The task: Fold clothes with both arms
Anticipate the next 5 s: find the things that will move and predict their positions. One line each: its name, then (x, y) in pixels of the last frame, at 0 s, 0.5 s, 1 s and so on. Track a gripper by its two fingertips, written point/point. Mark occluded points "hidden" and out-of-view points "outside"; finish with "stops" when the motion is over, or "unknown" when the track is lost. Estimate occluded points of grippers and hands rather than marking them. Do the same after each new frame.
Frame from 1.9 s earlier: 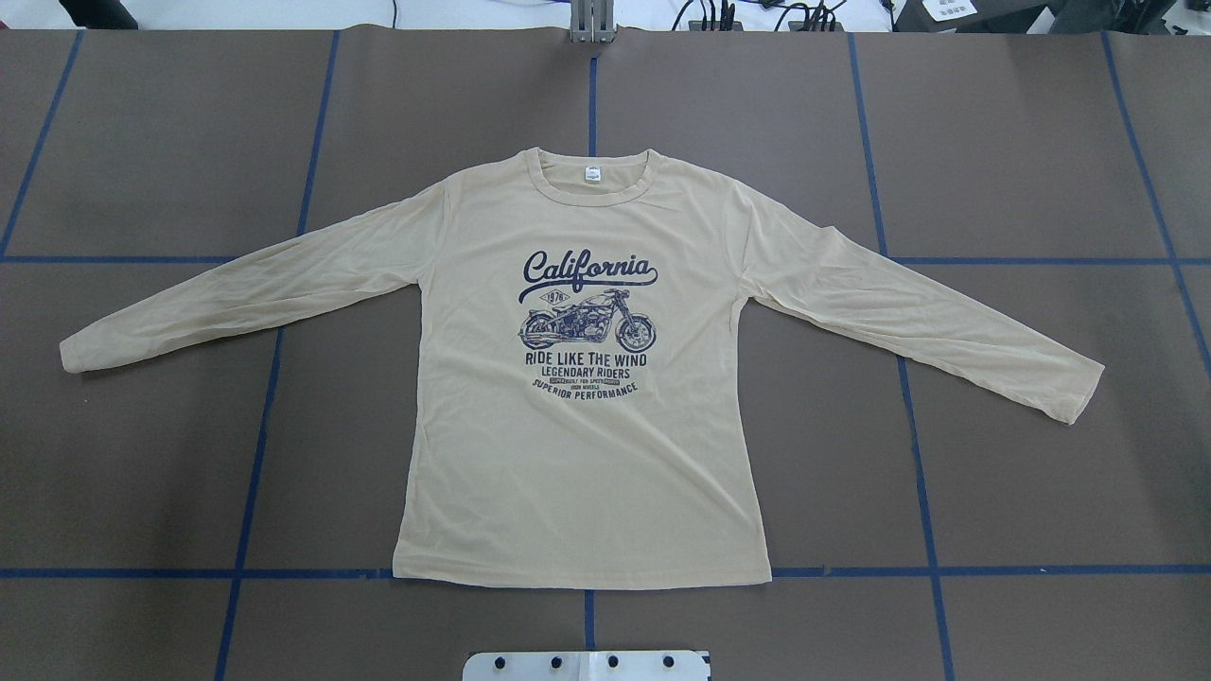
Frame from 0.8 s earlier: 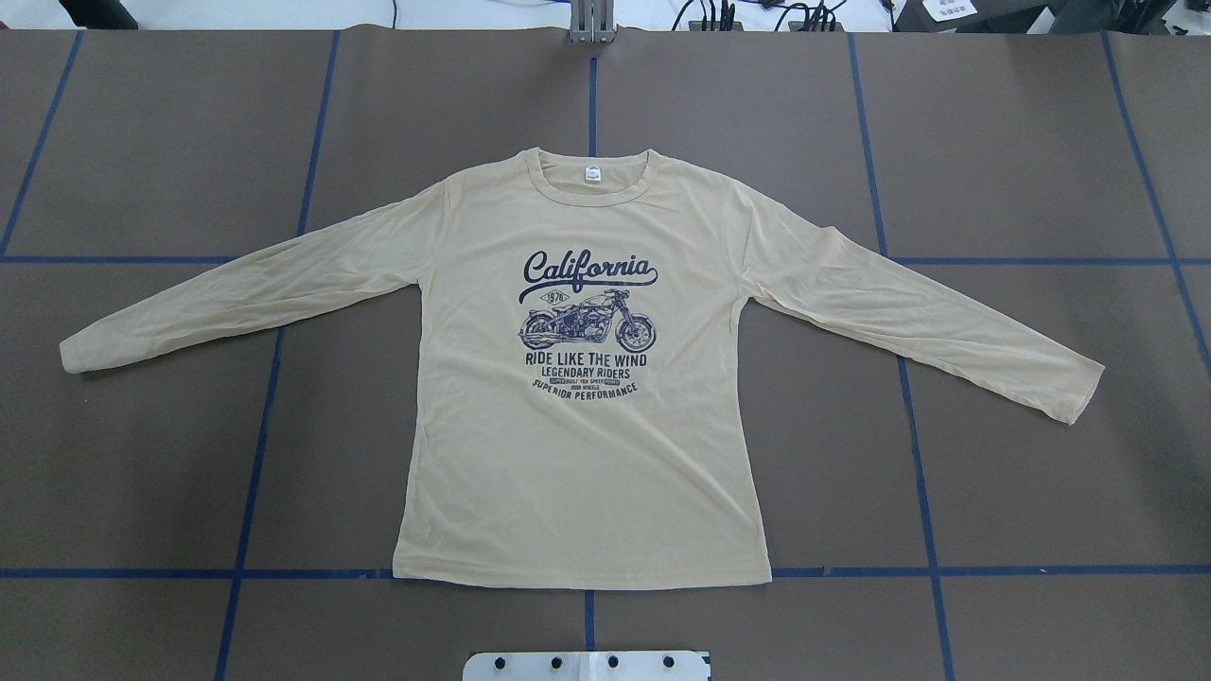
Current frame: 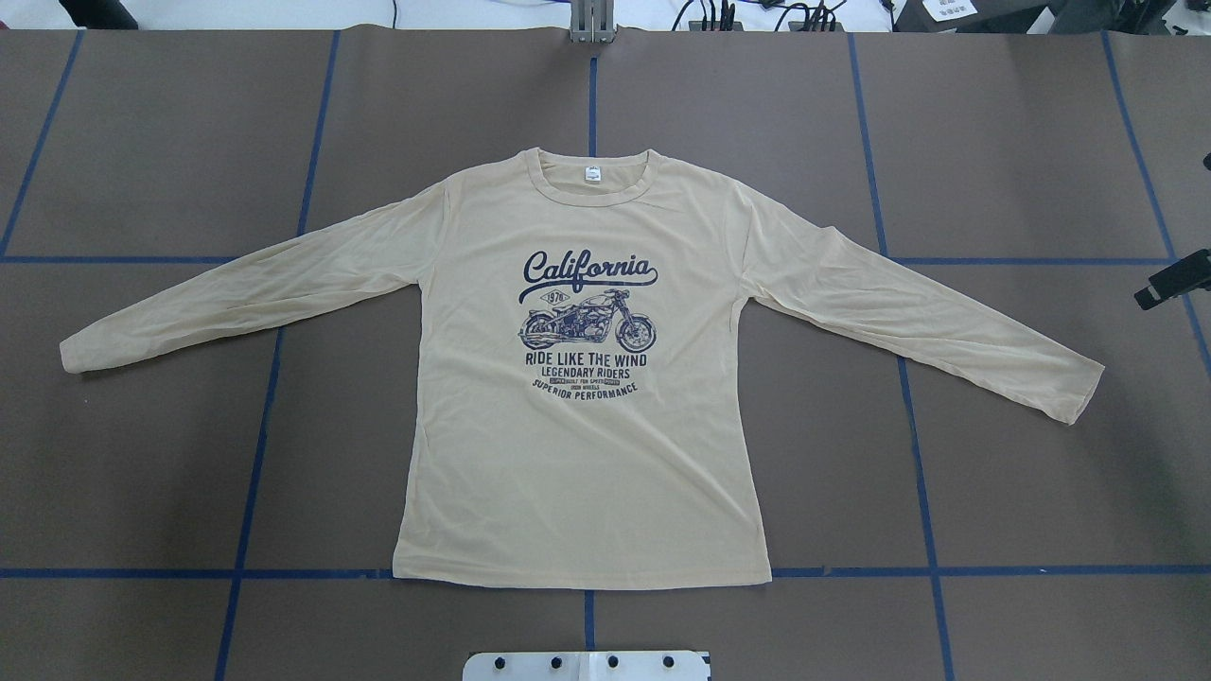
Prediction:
cream long-sleeve shirt: (587, 358) (587, 358) (587, 358) (587, 358) (587, 358) (587, 358) (587, 358) (586, 358) (581, 357) (567, 356) (552, 357)
robot's right gripper: (1143, 302)/(1201, 284) (1087, 352)/(1142, 330) (1070, 375)/(1122, 353) (1069, 379)/(1121, 358) (1073, 380)/(1114, 364) (1076, 381)/(1113, 367) (1086, 376)/(1095, 373) (1083, 368)/(1084, 368) (1048, 326)/(1049, 326) (902, 263)/(903, 263) (727, 188)/(727, 188)

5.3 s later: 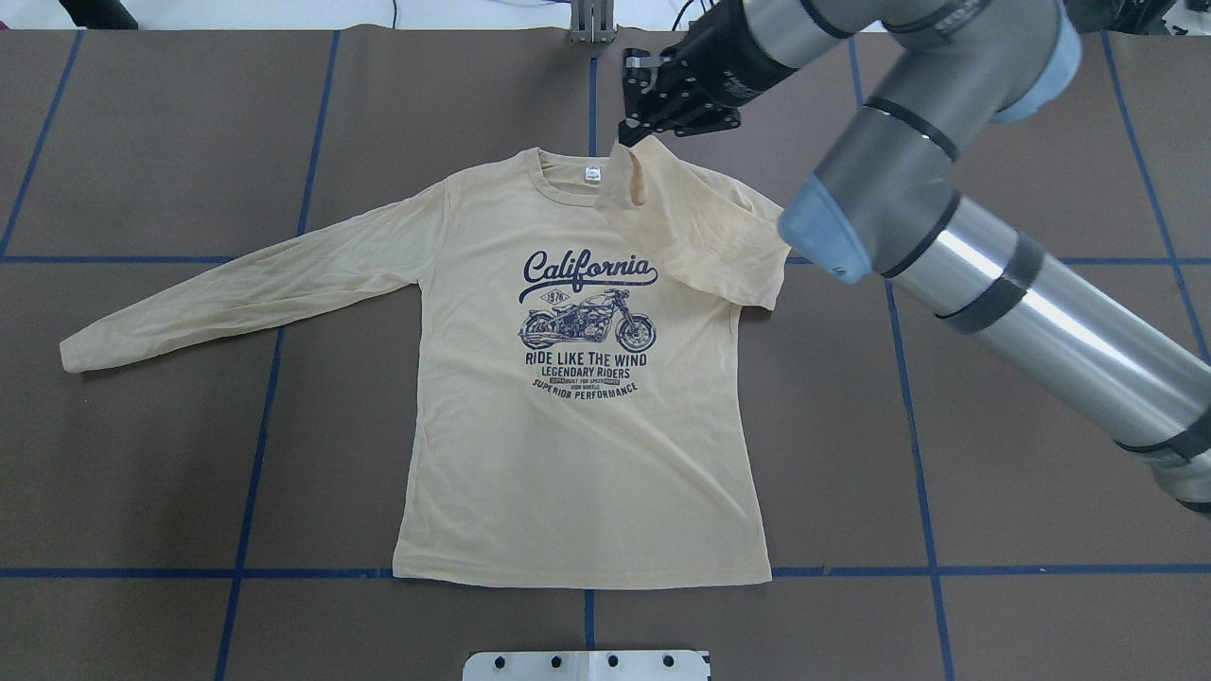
robot's left gripper: outside outside outside outside outside outside outside/(5, 227) (25, 301)/(92, 289) (33, 355)/(100, 342) (39, 368)/(93, 358) (69, 362)/(82, 360)
robot's right gripper: (626, 141)/(627, 141) (504, 181)/(505, 181) (494, 211)/(495, 212) (456, 201)/(458, 201) (406, 190)/(457, 197) (417, 182)/(493, 197) (527, 206)/(605, 216) (697, 258)/(779, 260) (751, 278)/(834, 277) stops

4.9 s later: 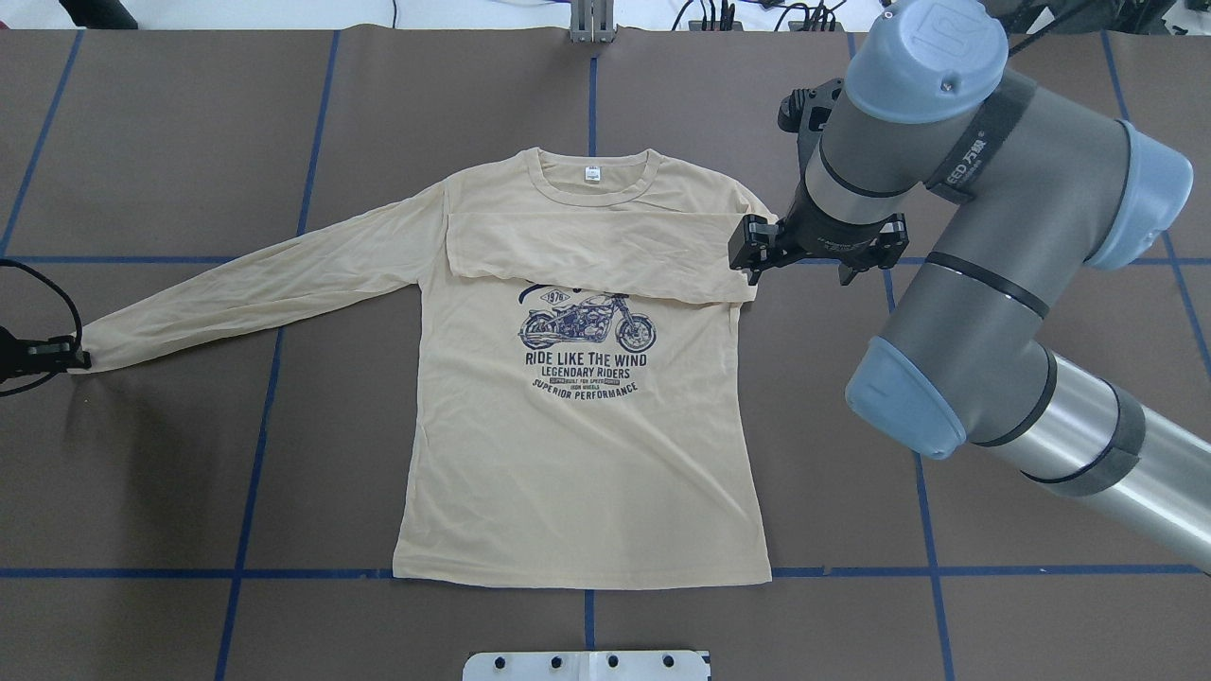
cream long-sleeve shirt: (541, 361) (543, 361) (545, 361) (551, 361) (566, 362) (578, 363) stops
robot's left gripper: (62, 364)/(85, 360) (81, 359)/(82, 359) (114, 359)/(114, 359) (171, 325)/(171, 325) (318, 233)/(318, 233) (484, 147)/(484, 146) (601, 195)/(601, 195) (657, 235)/(657, 235) (721, 292)/(741, 276) (695, 309)/(750, 269) (609, 320)/(664, 280)
robot's right gripper: (753, 279)/(837, 278) (760, 281)/(843, 280) (786, 293)/(870, 292) (847, 306)/(930, 298) (922, 313)/(1004, 298) (958, 311)/(1040, 295) (959, 311)/(1041, 295) (954, 310)/(1036, 294) (948, 307)/(1030, 291) (939, 306)/(1019, 290) (898, 310)/(976, 301)

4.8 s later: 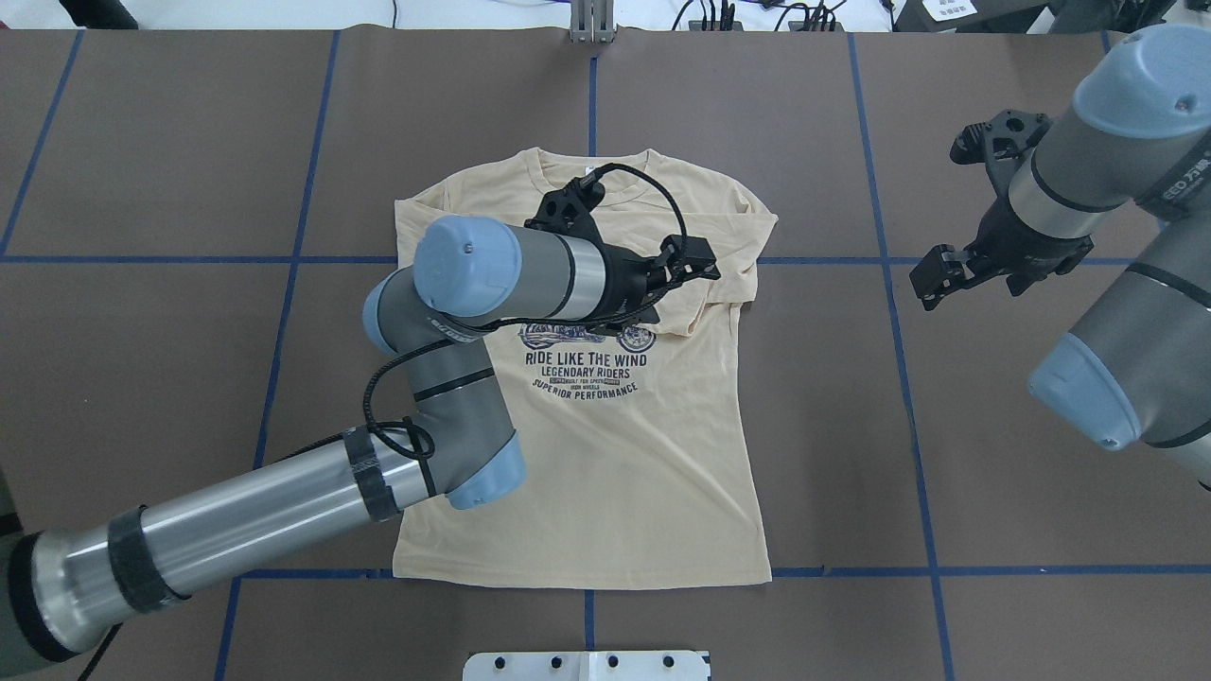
robot's left gripper: (655, 314)/(710, 274) (573, 329)/(631, 289) (480, 359)/(542, 329) (426, 377)/(489, 348) (420, 379)/(483, 351) (420, 380)/(482, 352) (419, 381)/(481, 352) (419, 381)/(481, 353) (419, 381)/(481, 352) (419, 381)/(481, 352) (396, 422)/(460, 393)
robot's right gripper: (925, 303)/(1004, 290) (856, 347)/(931, 346) (785, 466)/(856, 471) (737, 563)/(809, 569) (728, 589)/(798, 595) (729, 590)/(787, 595) (733, 572)/(786, 578) (734, 570)/(786, 576) (736, 576)/(773, 580) (746, 568)/(747, 569) (741, 550)/(743, 550)

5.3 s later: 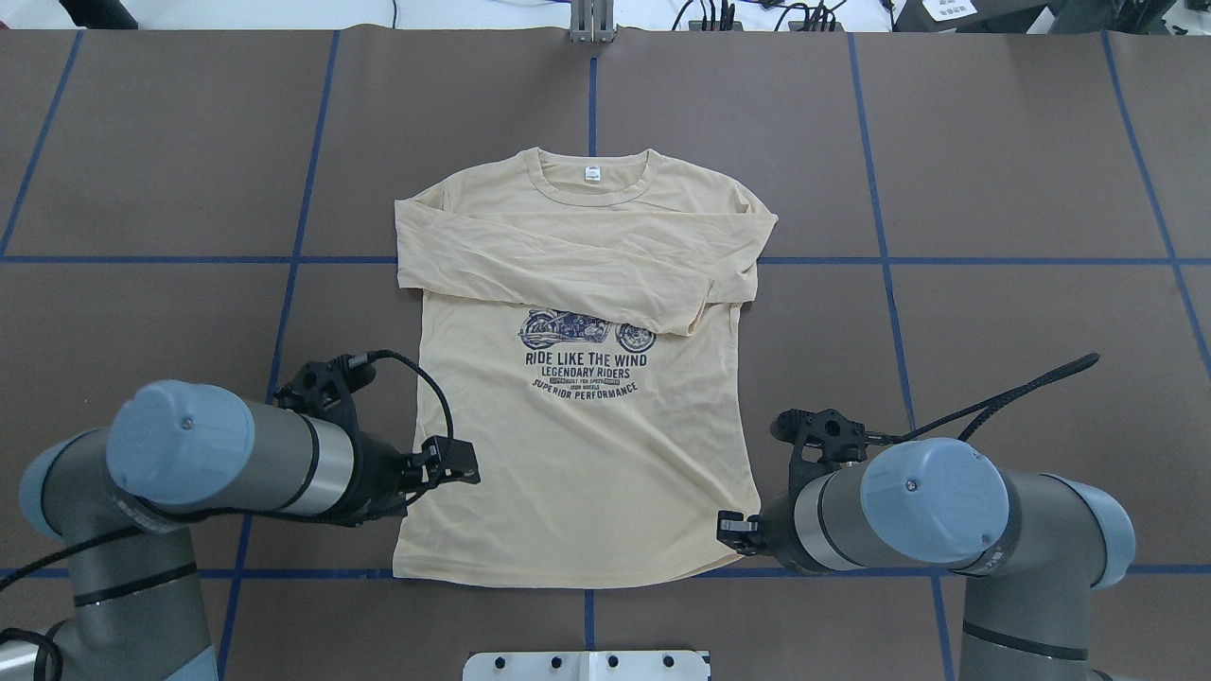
cream long-sleeve shirt: (583, 367) (583, 367) (583, 367) (583, 367) (583, 367) (583, 367) (583, 367) (583, 367) (582, 366) (582, 392) (583, 430)
robot's left gripper: (407, 504)/(473, 475) (405, 583)/(475, 554) (387, 583)/(458, 554) (384, 580)/(450, 553) (391, 578)/(445, 556) (391, 577)/(444, 556) (402, 574)/(436, 559) (418, 564)/(418, 564) (410, 559)/(411, 559) (394, 597)/(394, 597) (413, 676)/(413, 676)
robot's right gripper: (741, 545)/(743, 545) (737, 542)/(739, 542) (732, 539)/(734, 540) (733, 538)/(734, 539) (734, 538)/(736, 539) (734, 538)/(736, 538) (735, 537)/(736, 537) (735, 537)/(736, 537) (737, 534)/(739, 535) (767, 562)/(769, 562) (785, 640)/(787, 640)

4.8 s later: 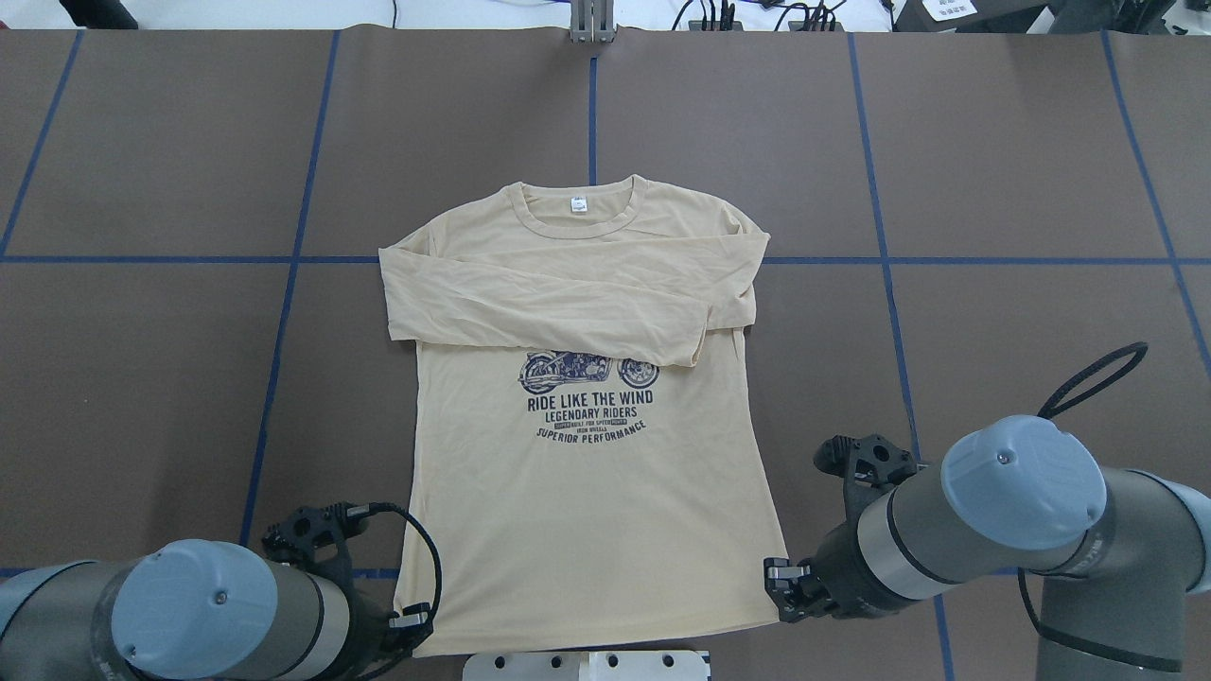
cream long-sleeve shirt: (583, 416) (582, 429) (577, 379) (579, 348) (581, 318) (581, 304) stops
robot's left gripper: (404, 644)/(405, 644) (415, 662)/(415, 662) (414, 542)/(414, 541) (404, 397)/(404, 397) (392, 312)/(393, 312) (383, 266)/(383, 266) (417, 245)/(418, 244) (431, 251)/(431, 251) (443, 261)/(443, 261) (418, 253)/(419, 252) (431, 241)/(431, 241)
robot's right gripper: (783, 610)/(785, 610) (783, 624)/(785, 624) (764, 477)/(766, 478) (744, 349)/(746, 350) (769, 262)/(770, 263) (762, 197)/(764, 198) (742, 190)/(743, 190) (724, 221)/(725, 222) (722, 226)/(723, 226) (732, 221)/(734, 222) (730, 217)/(731, 218)

